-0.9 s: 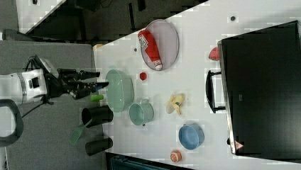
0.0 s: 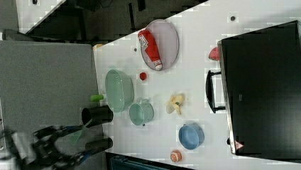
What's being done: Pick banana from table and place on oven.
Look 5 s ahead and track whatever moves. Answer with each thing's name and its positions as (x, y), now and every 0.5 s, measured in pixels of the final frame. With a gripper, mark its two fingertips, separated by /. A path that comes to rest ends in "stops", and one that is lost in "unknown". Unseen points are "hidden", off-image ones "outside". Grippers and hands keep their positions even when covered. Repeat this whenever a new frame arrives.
peeled yellow toy banana: (175, 103) (175, 103) (175, 103) (175, 103) (175, 103) (175, 102) (167, 100) (136, 97) (123, 93) (152, 90) (183, 87)
black two-finger robot gripper: (83, 127)/(90, 154) (123, 111)/(132, 130) (151, 98)/(162, 112) (161, 94)/(173, 106) (171, 102)/(182, 114) (171, 101)/(179, 109) (163, 99)/(168, 104) (131, 96)/(138, 102) (118, 93)/(126, 99) (147, 91)/(154, 97) (178, 88)/(185, 94)

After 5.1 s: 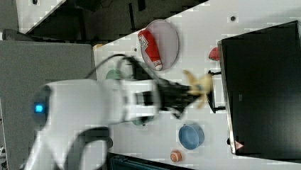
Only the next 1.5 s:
peeled yellow toy banana: (199, 87) (224, 95) (250, 102) (264, 106)
black two-finger robot gripper: (194, 88)/(201, 94) (206, 91)/(215, 102) (219, 94)/(229, 109) (226, 95)/(237, 114)

